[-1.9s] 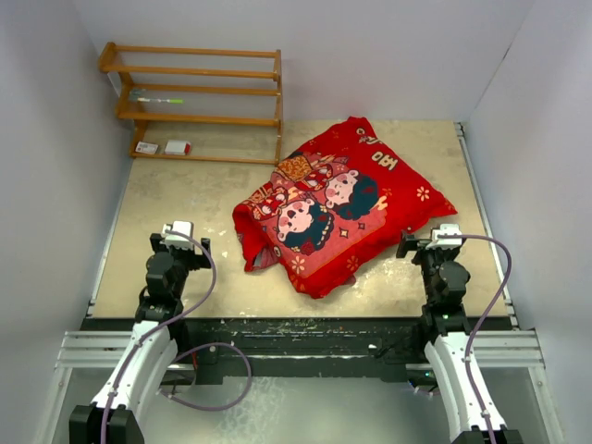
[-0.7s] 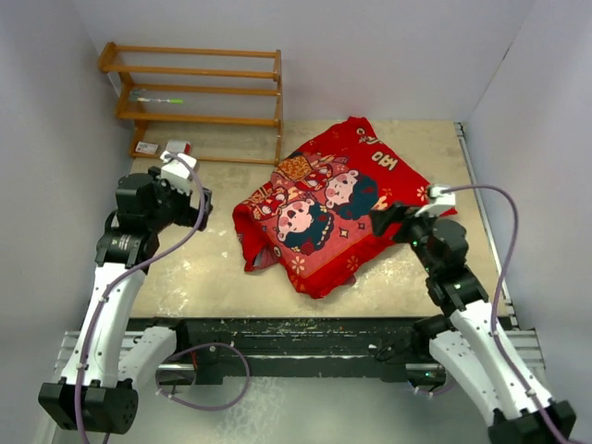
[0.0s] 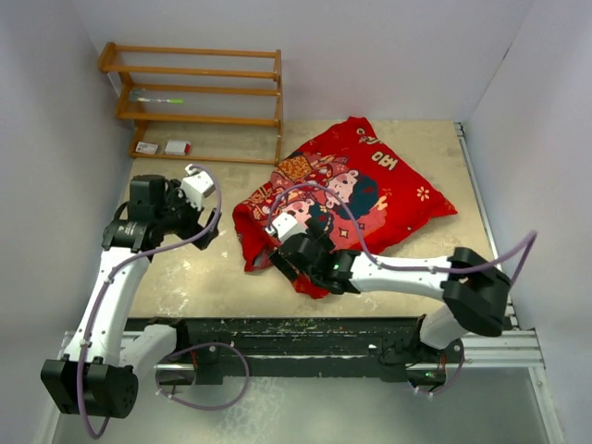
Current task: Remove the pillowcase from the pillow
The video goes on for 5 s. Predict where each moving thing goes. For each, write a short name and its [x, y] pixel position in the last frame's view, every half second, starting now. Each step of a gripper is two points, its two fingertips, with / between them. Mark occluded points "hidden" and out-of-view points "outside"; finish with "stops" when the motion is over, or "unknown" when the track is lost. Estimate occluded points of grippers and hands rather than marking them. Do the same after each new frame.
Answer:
red patterned pillowcase: [337, 206] [335, 205] [278, 215] [287, 230] [286, 227] [286, 227] [287, 227] [288, 227] [286, 228] [285, 229] [278, 222]
robot's left gripper: [191, 213]/[217, 232] [195, 220]/[217, 244] [191, 216]/[210, 252] [202, 221]/[213, 260] [218, 243]/[220, 275] [223, 234]/[225, 260] [225, 231]/[226, 240] [221, 223]/[226, 244] [218, 225]/[222, 243] [219, 229]/[222, 242] [216, 214]/[218, 219]
robot's right gripper: [289, 261]/[313, 239] [297, 239]/[297, 238] [278, 195]/[278, 195] [299, 218]/[299, 218] [300, 211]/[300, 211] [296, 206]/[297, 206] [292, 207]/[292, 207] [292, 206]/[292, 206] [291, 206]/[292, 206] [290, 208]/[290, 208] [287, 203]/[287, 203]

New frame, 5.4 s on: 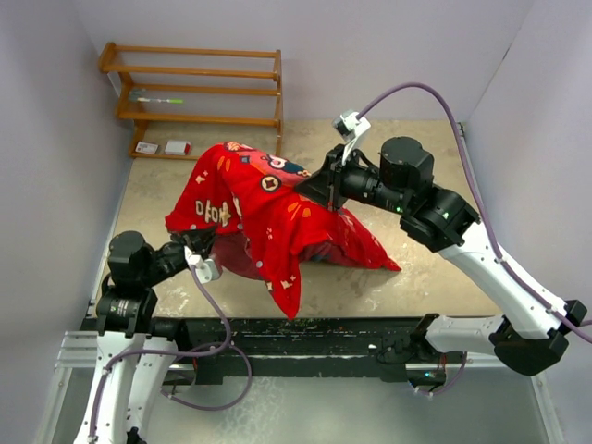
red patterned pillowcase: [273, 216] [278, 215] [277, 208] [274, 208] [275, 220] [276, 225] [276, 228] [276, 229] [282, 232] [288, 235] [286, 241]
robot's left gripper: [218, 227]/[219, 230] [216, 215]/[216, 215] [185, 143]/[185, 143] [194, 116]/[194, 116] [213, 139]/[213, 139] [209, 156]/[209, 156] [208, 158]/[208, 158] [209, 160]/[209, 160] [208, 167]/[208, 167] [205, 215]/[216, 250] [209, 218]/[217, 247]
robot's right gripper: [296, 185]/[296, 184] [293, 184]/[293, 184] [302, 142]/[307, 140] [284, 107]/[310, 98] [242, 182]/[264, 154] [208, 175]/[224, 158] [208, 169]/[225, 152] [204, 173]/[219, 159] [216, 173]/[216, 172] [239, 174]/[239, 174] [219, 188]/[220, 188]

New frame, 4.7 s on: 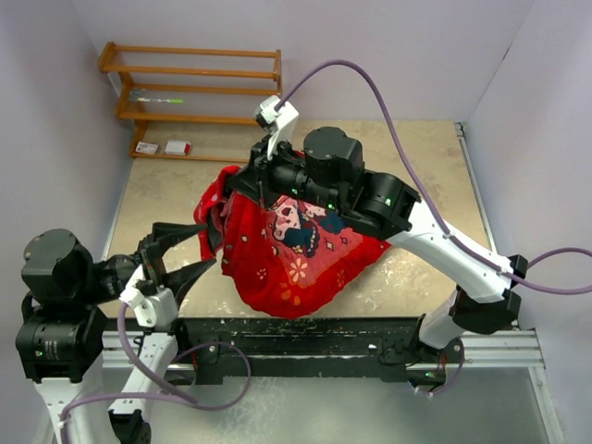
red patterned pillowcase: [290, 236] [286, 242] [286, 243] [284, 244] [286, 239] [302, 213] [305, 222] [307, 229] [309, 233] [302, 242] [302, 241]
robot's left gripper: [207, 224]/[216, 255] [210, 220]/[217, 247] [210, 218]/[214, 240] [216, 236]/[216, 236] [215, 246]/[215, 246] [219, 274]/[219, 274] [215, 242]/[222, 267] [211, 229]/[219, 256] [214, 237]/[221, 264] [208, 227]/[213, 246] [212, 240]/[212, 241]
robot's right gripper: [230, 177]/[231, 177] [216, 190]/[216, 189] [210, 199]/[210, 199] [205, 206]/[206, 206] [218, 204]/[218, 204] [275, 124]/[276, 124] [226, 180]/[226, 180] [213, 209]/[213, 209] [210, 213]/[211, 213] [205, 228]/[205, 228] [203, 233]/[203, 233]

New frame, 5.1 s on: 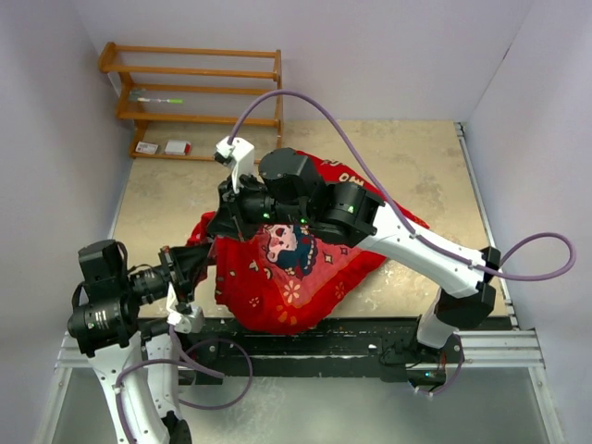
red patterned pillowcase: [302, 241] [301, 242] [299, 237] [293, 211] [301, 200] [297, 208] [289, 216] [284, 221] [284, 220] [287, 218] [297, 216]
robot's left gripper: [214, 246]/[214, 246] [218, 256]/[218, 256] [216, 248]/[216, 248] [218, 260]/[218, 260] [213, 230]/[220, 274] [216, 209]/[225, 254] [211, 210]/[221, 246] [219, 222]/[226, 253] [220, 235]/[223, 244] [221, 242]/[221, 242] [219, 263]/[219, 263]
robot's right gripper: [209, 224]/[209, 224] [221, 218]/[221, 218] [215, 197]/[215, 197] [286, 86]/[286, 86] [280, 87]/[280, 87] [218, 147]/[218, 147] [204, 157]/[205, 157] [198, 161]/[199, 160] [191, 168]/[191, 168] [200, 157]/[200, 157] [262, 99]/[262, 99]

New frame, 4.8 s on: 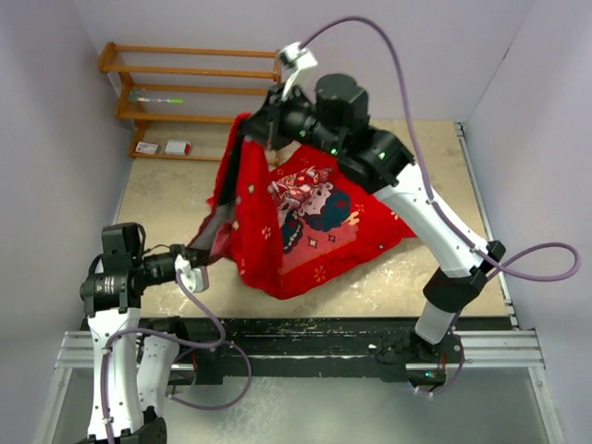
red patterned pillowcase: [298, 215] [295, 219] [292, 224] [290, 228] [296, 222] [300, 220] [303, 222] [306, 226] [310, 230] stops
robot's left gripper: [220, 252]/[220, 252] [218, 251]/[218, 290] [203, 192]/[221, 230] [205, 186]/[205, 186] [201, 182]/[201, 182] [202, 185]/[202, 185] [206, 197]/[206, 197] [219, 227]/[219, 227] [219, 230]/[219, 230] [216, 223]/[216, 223] [212, 211]/[212, 211]
robot's right gripper: [241, 124]/[241, 124] [256, 108]/[256, 108] [227, 177]/[227, 177] [238, 201]/[247, 194] [239, 280]/[255, 264] [208, 281]/[222, 264] [298, 263]/[315, 257] [257, 326]/[274, 307] [241, 292]/[262, 271] [259, 287]/[280, 264] [264, 290]/[285, 264]

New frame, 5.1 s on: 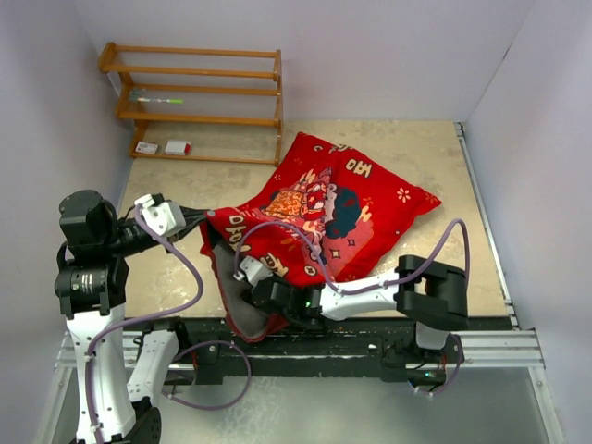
red patterned pillowcase: [312, 228] [309, 228] [299, 227] [289, 226] [281, 225] [280, 219] [278, 213] [273, 220] [269, 227] [269, 203] [259, 179]
white pillow: hidden hidden hidden hidden [281, 224] [278, 212] [275, 199] [267, 209] [266, 219] [265, 194] [260, 169]
robot's left gripper: [212, 211]/[212, 211] [211, 208]/[211, 208] [203, 188]/[203, 188] [192, 154]/[192, 154] [187, 146]/[187, 146] [182, 173]/[205, 205] [208, 154]/[218, 204] [210, 137]/[221, 187] [229, 178]/[231, 212] [228, 169]/[228, 171] [224, 149]/[225, 151]
robot's right gripper: [264, 290]/[285, 264] [279, 263]/[279, 262] [267, 221]/[268, 220] [245, 213]/[245, 212] [275, 207]/[275, 207] [284, 173]/[284, 173] [261, 164]/[261, 163] [251, 187]/[251, 186] [239, 208]/[239, 207] [282, 176]/[304, 149] [321, 168]/[347, 149]

